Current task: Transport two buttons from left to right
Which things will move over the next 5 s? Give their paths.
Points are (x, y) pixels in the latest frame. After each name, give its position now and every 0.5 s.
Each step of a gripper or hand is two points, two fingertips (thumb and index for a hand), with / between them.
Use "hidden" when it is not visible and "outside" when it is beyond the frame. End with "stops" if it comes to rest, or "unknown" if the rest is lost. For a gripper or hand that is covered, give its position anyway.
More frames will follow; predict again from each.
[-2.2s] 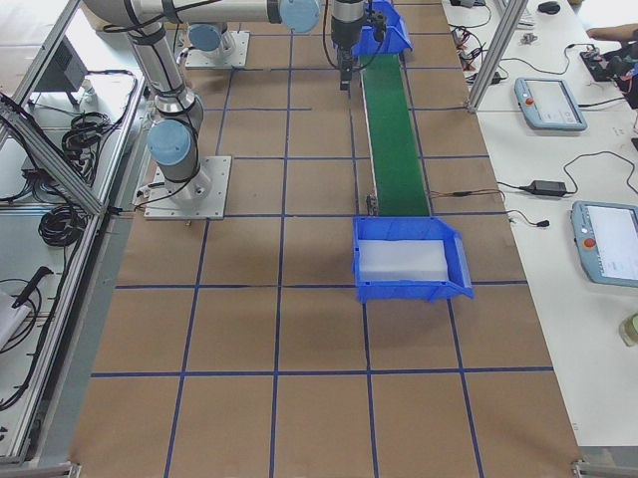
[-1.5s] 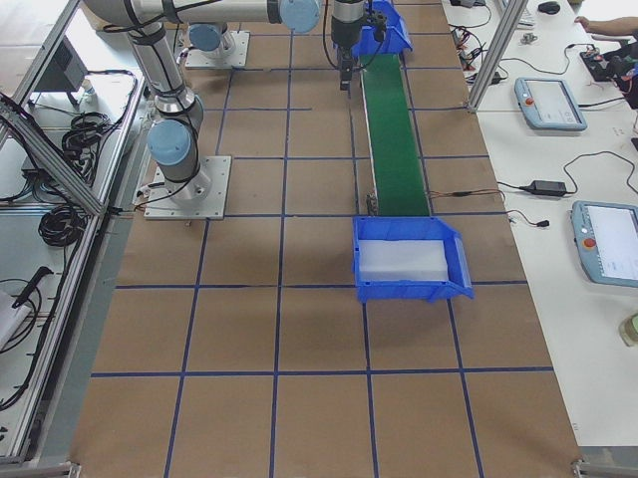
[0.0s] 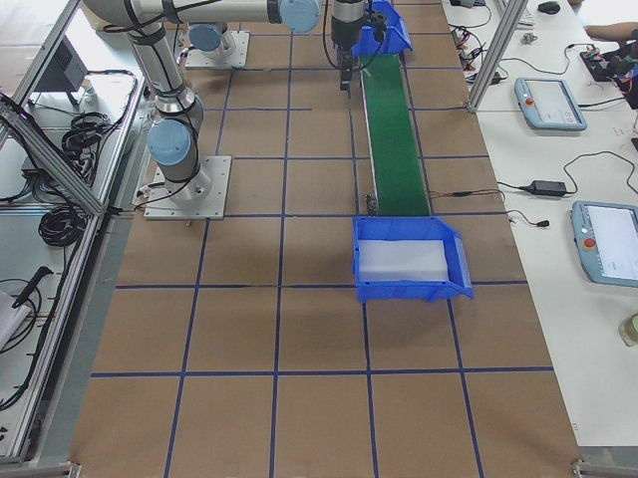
robot's left gripper: outside outside outside outside outside/(373, 3) (365, 6)/(365, 12) (360, 11)/(361, 18) (364, 17)/(365, 24) (368, 24)/(369, 31) (368, 26)/(369, 33) (367, 30)/(368, 37)
robot's right gripper: (341, 70)/(344, 89) (341, 70)/(344, 89) (341, 70)/(344, 89) (342, 70)/(344, 89) (341, 70)/(344, 90) (342, 71)/(344, 91) (345, 75)/(347, 95) (360, 87)/(362, 106) (369, 93)/(370, 112) (375, 97)/(377, 116) (390, 100)/(393, 119)

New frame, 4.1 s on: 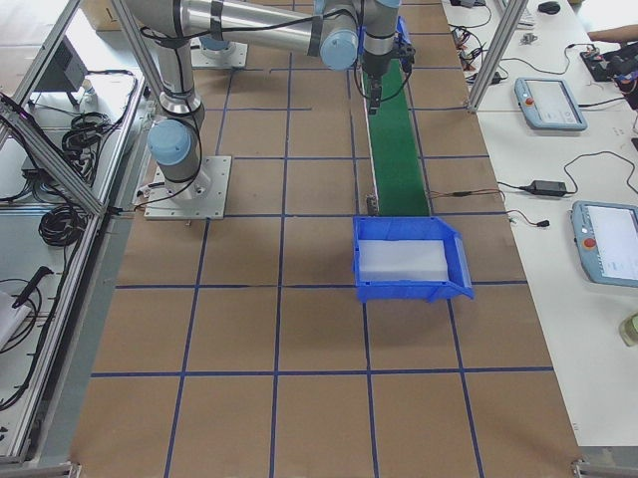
robot's left gripper: (368, 25)/(369, 32) (368, 27)/(369, 34) (367, 31)/(368, 38) (368, 31)/(369, 36) (370, 26)/(371, 31) (370, 16)/(370, 21) outside outside (372, 8)/(373, 14) (381, 39)/(382, 45) (381, 58)/(382, 64)
robot's right gripper: (370, 94)/(372, 113) (379, 97)/(381, 116) (392, 101)/(394, 121) (396, 103)/(398, 122) (398, 104)/(401, 123) (398, 107)/(401, 126) (404, 110)/(408, 129) stops

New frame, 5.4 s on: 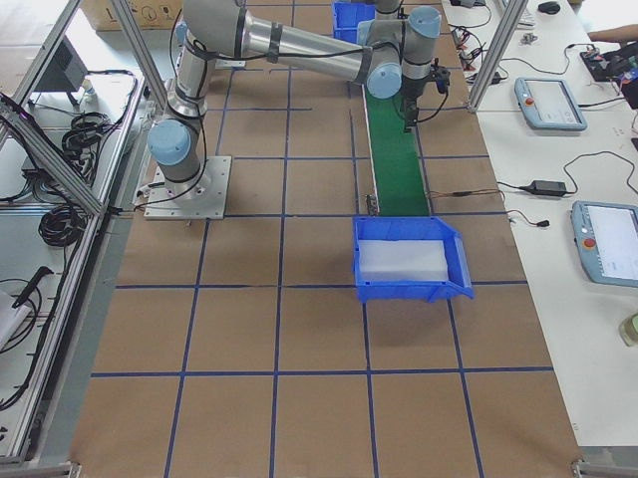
robot's left gripper: (382, 63)/(383, 70) (382, 60)/(384, 69) (386, 46)/(388, 61) (386, 24)/(390, 38) (386, 7)/(391, 19) (384, 1)/(390, 11) outside/(388, 8) (385, 8)/(390, 16) (387, 14)/(392, 22) (386, 19)/(390, 27) (382, 20)/(385, 28)

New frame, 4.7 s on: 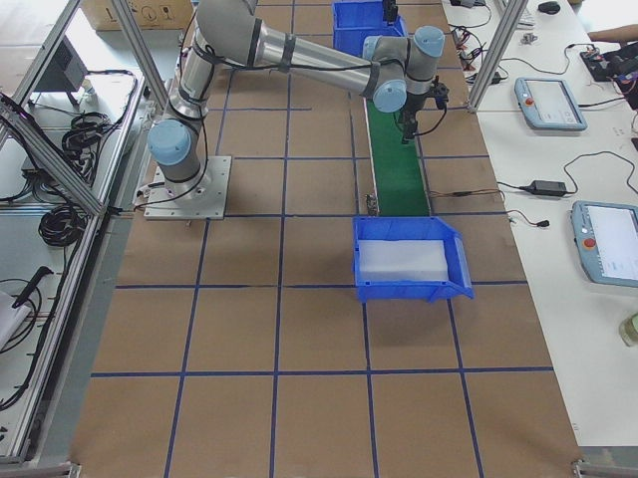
red push button: hidden hidden (379, 101) (379, 102) (379, 103) (379, 106) (380, 109) (380, 112) (380, 114) (381, 117) (381, 120)
robot's left gripper: (385, 21)/(388, 28) (382, 20)/(384, 28) (381, 24)/(384, 32) (378, 27)/(381, 35) (377, 28)/(380, 36) (376, 29)/(379, 37) (376, 31)/(378, 36) (378, 22)/(379, 27) (377, 5)/(378, 10) outside (378, 4)/(379, 9)

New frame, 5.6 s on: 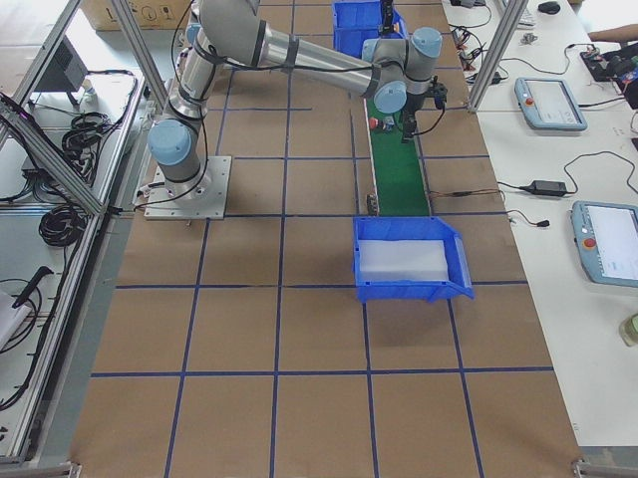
red push button: (382, 123) (382, 125) (382, 128) (383, 132) (383, 134) (384, 137) (387, 144) (392, 152) (397, 160) (392, 194) (403, 216)
yellow push button: (389, 29) hidden hidden hidden hidden hidden hidden hidden (387, 65) (389, 68) (389, 70)
human hand: (592, 39)/(587, 35) (592, 39)/(587, 35) (592, 39)/(587, 35) (592, 39)/(587, 35) (592, 39)/(587, 35) (592, 39)/(587, 35) (589, 35)/(583, 31) (586, 31)/(578, 25) (582, 27)/(573, 20) stops
robot's left gripper: (383, 27)/(385, 33) (386, 46)/(387, 51) (383, 47)/(384, 53) (381, 42)/(383, 53) (382, 32)/(384, 47) (382, 17)/(385, 31) outside/(381, 13) outside outside outside outside
robot's right gripper: (401, 122)/(404, 141) (399, 120)/(402, 138) (397, 119)/(401, 138) (396, 119)/(399, 138) (394, 123)/(398, 141) (393, 124)/(396, 142) (386, 135)/(389, 143) (394, 135)/(396, 144) (403, 155)/(406, 165) (400, 190)/(402, 202) (403, 220)/(405, 232)

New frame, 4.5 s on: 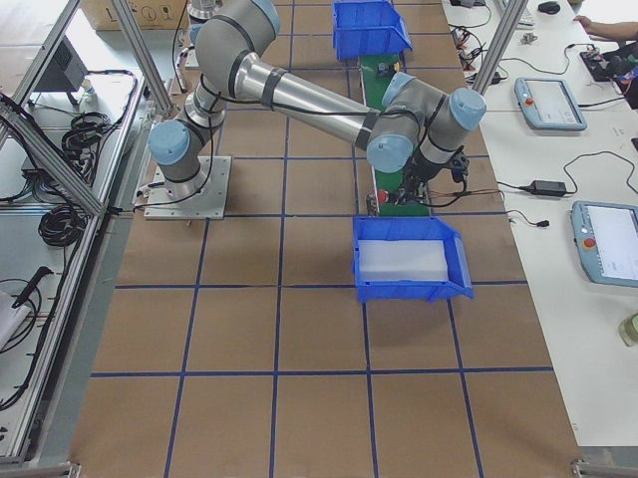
red push button: (392, 196) (404, 217) (416, 238) (425, 255) (425, 258) (426, 262) stops
yellow push button: (389, 68) (389, 70) (389, 73) (390, 75) (390, 78) (391, 80) (391, 82) (392, 84) (392, 87) stops
human hand: (582, 27)/(573, 20) (581, 26)/(572, 19) (581, 25)/(571, 18) (582, 23)/(572, 17) (588, 19)/(580, 14) (595, 14)/(588, 11) (599, 14)/(593, 12) (595, 28)/(586, 28) (593, 31)/(585, 30) stops
robot's right gripper: (400, 193)/(401, 204) (404, 222)/(406, 233) (421, 244)/(423, 256) (433, 247)/(436, 258) (436, 250)/(440, 262) (434, 254)/(438, 266) (432, 248)/(440, 272) (435, 237)/(443, 264) (437, 205)/(447, 232) (430, 129)/(445, 150) (391, 91)/(407, 109)

